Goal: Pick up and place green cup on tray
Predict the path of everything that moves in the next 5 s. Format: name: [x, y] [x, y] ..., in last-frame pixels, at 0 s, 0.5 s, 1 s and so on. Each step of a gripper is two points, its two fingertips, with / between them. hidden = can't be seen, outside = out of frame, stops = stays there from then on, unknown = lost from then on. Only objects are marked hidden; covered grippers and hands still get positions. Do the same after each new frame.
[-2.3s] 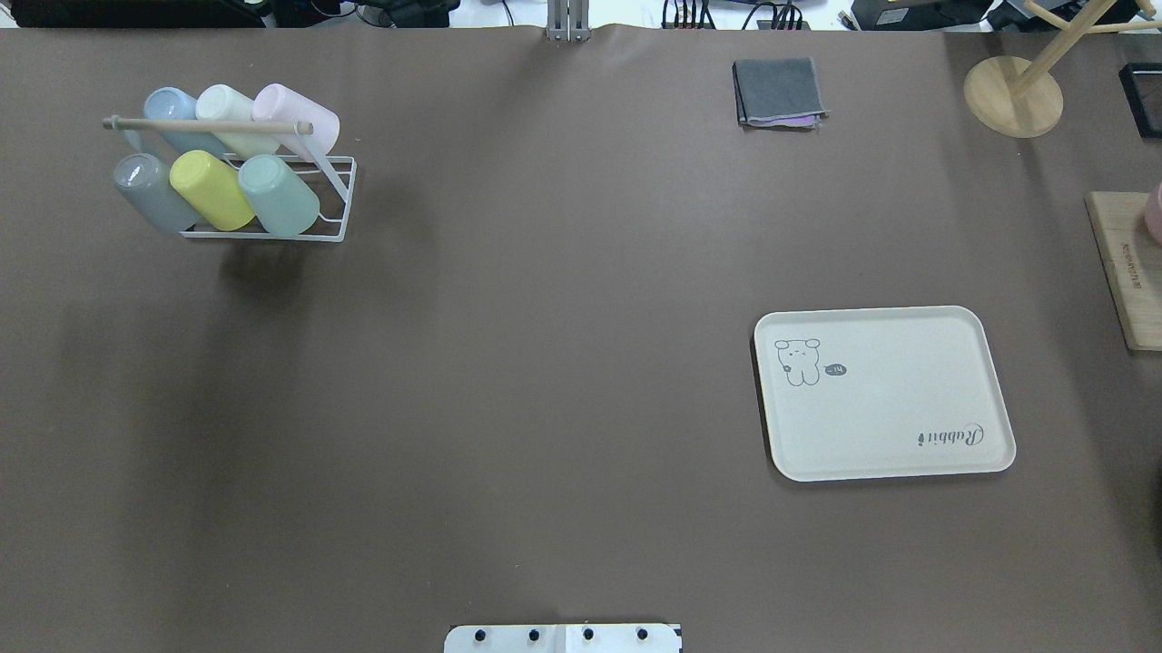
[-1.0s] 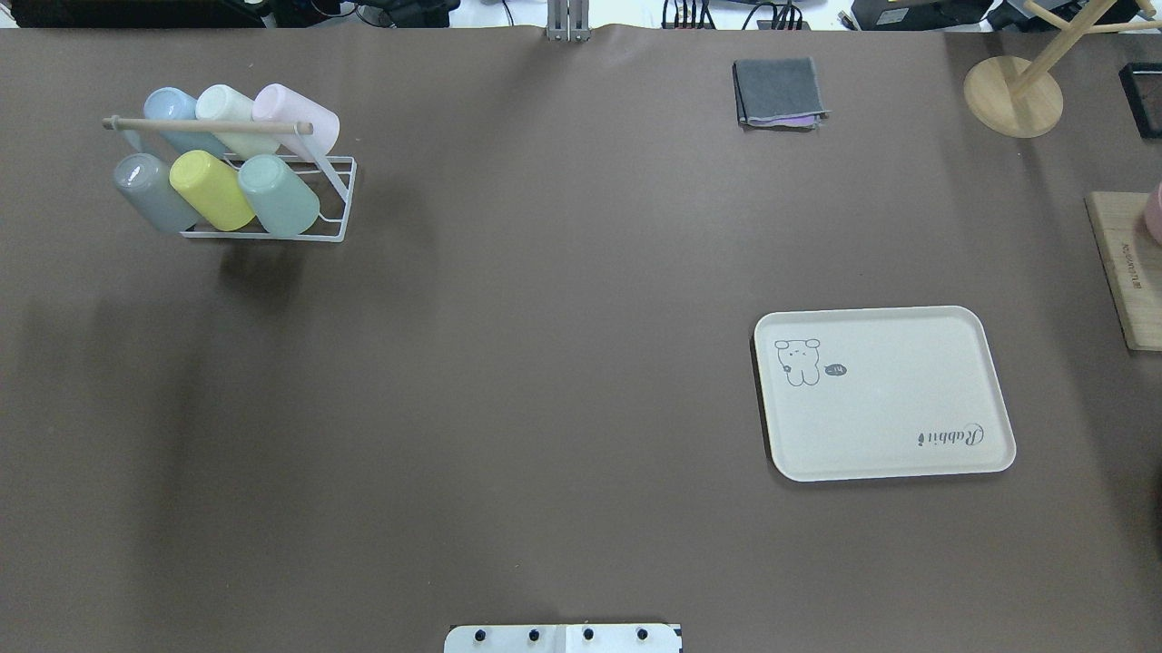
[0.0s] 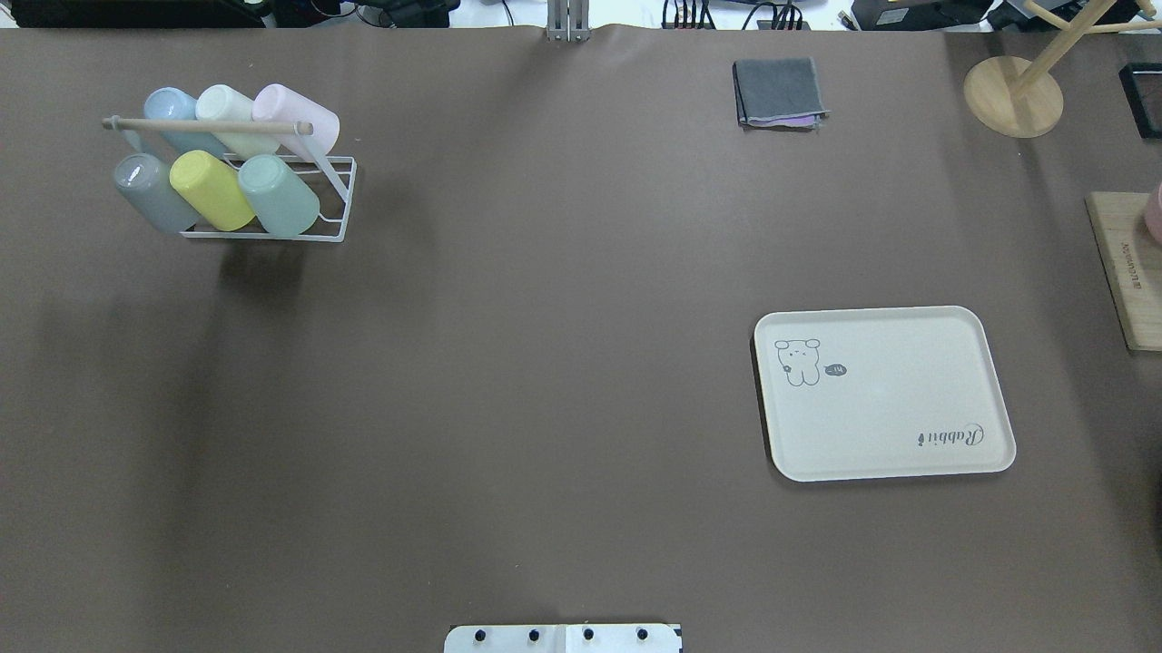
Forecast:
robot's left gripper: outside outside outside outside/[73, 159] [220, 203]/[283, 239] [323, 251]/[359, 322] [346, 274]/[351, 355] [315, 249]/[278, 313] [296, 231]/[240, 278] [304, 251]/[238, 284] [330, 258]/[264, 285]
robot's right gripper: outside outside [1044, 298]/[1107, 303] [972, 312]/[1030, 314] [951, 334]/[1007, 334] [974, 358]/[1026, 357] [966, 354]/[1000, 354] [969, 355]/[995, 355] [973, 356]/[991, 356] stops

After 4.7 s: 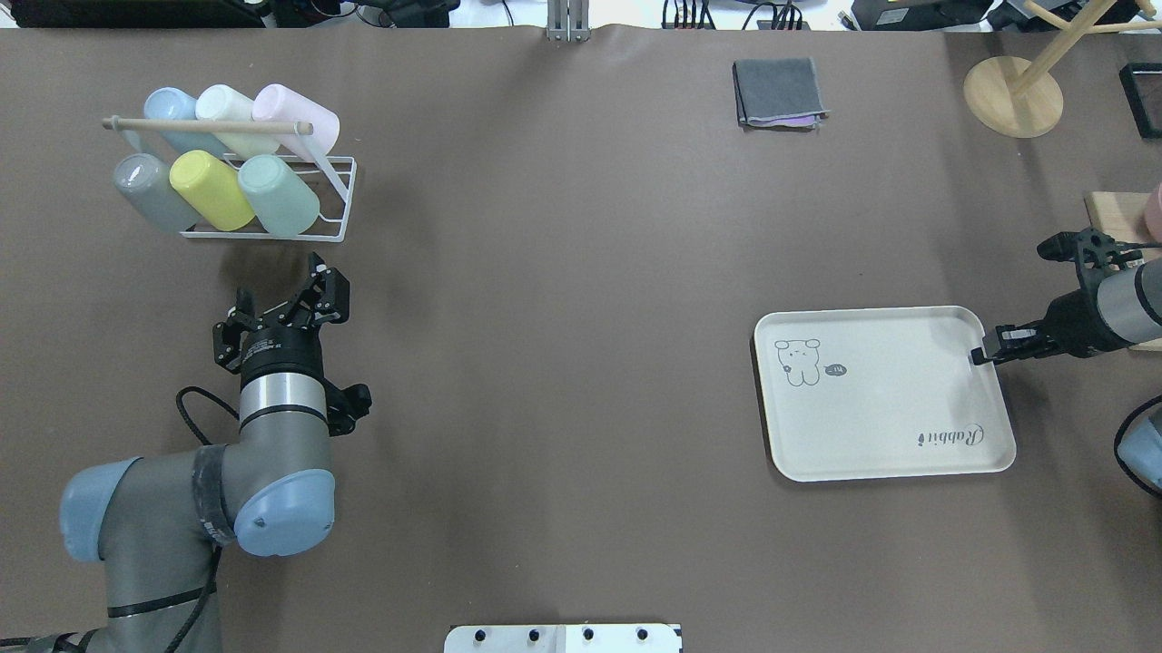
green cup: [278, 194] [278, 194] [278, 194] [278, 194] [278, 194] [278, 194] [277, 194] [276, 193] [271, 190] [264, 180] [259, 165]
white rabbit-print tray: [884, 394] [878, 395] [850, 378] [748, 327] [629, 308] [564, 319] [542, 330] [542, 338] [545, 345] stops
robot's left gripper: [316, 256]/[249, 287] [328, 256]/[261, 283] [309, 243]/[241, 269] [299, 224]/[232, 251] [306, 203]/[240, 231] [309, 190]/[243, 218] [303, 182]/[237, 209] [306, 175]/[240, 201] [300, 166]/[235, 191] [286, 155]/[238, 174] [281, 139]/[232, 159]
robot's right gripper: [974, 357]/[989, 357] [979, 357]/[981, 357] [954, 340]/[956, 340] [856, 288]/[858, 288] [744, 267]/[747, 268] [674, 275]/[677, 275] [651, 289]/[654, 288] [652, 297]/[654, 297] [656, 304]/[659, 304] stops

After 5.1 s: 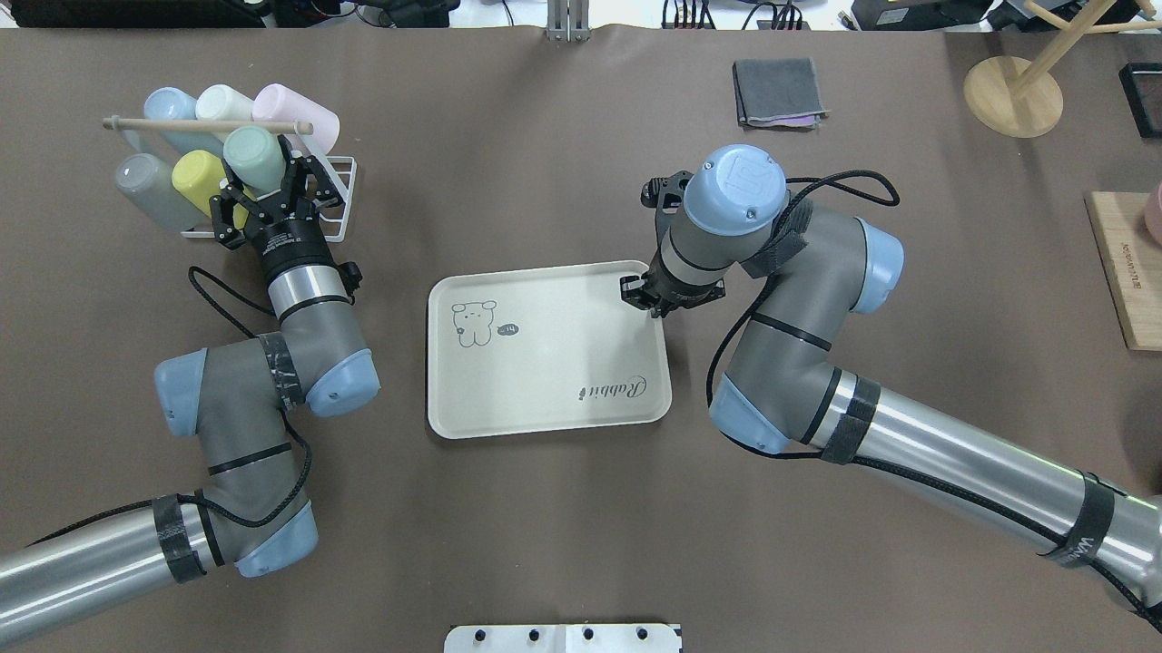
green cup: [258, 163] [231, 141] [206, 120] [254, 132] [368, 175] [483, 223] [556, 264] [578, 291] [582, 309] [583, 326] [585, 330]
robot's left gripper: [281, 137]/[231, 157] [274, 123]/[223, 144] [224, 86]/[172, 113] [265, 94]/[233, 129] [377, 141]/[380, 189] [485, 196]/[506, 247] [556, 249]/[575, 298] [575, 279]/[594, 324] [578, 300]/[598, 342] [578, 320]/[597, 361] [581, 323]/[600, 364]
robot's right gripper: [657, 311]/[660, 311] [658, 311]/[661, 311] [653, 313]/[676, 313] [675, 290]/[729, 292] [782, 248]/[852, 249] [958, 223]/[1035, 213] outside outside outside stops

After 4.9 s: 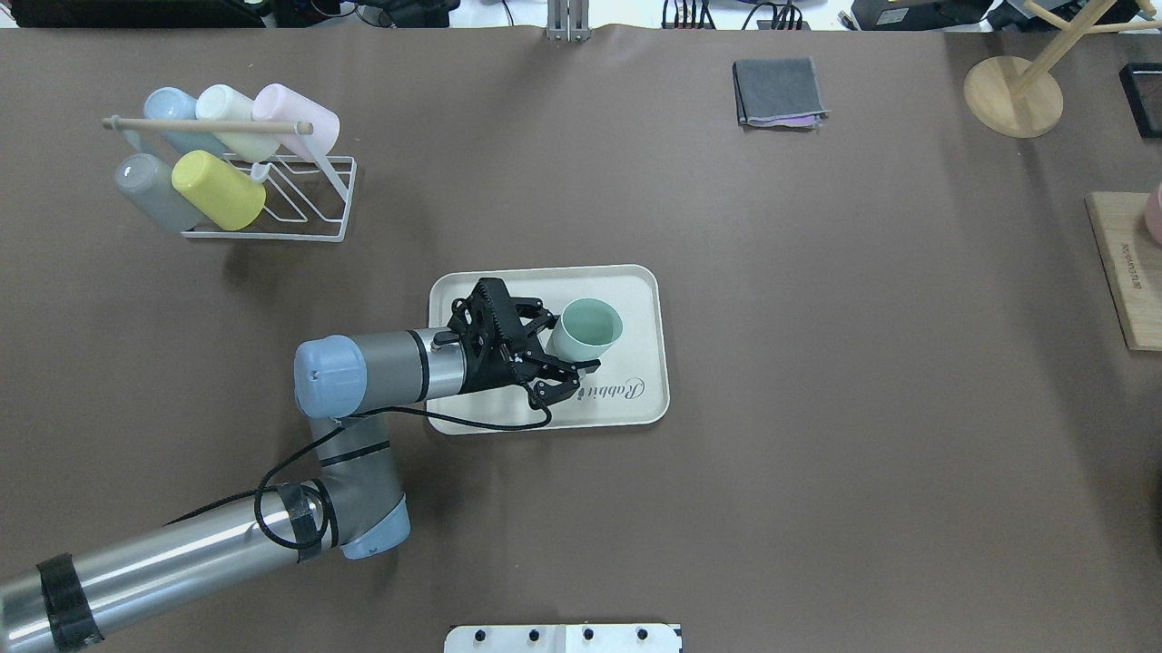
robot's left gripper: [580, 323]/[599, 365] [588, 321]/[607, 363] [584, 314]/[609, 369] [582, 311]/[609, 370] [570, 307]/[597, 367] [585, 279]/[613, 346] [582, 142]/[626, 214] outside/[541, 64] outside outside outside

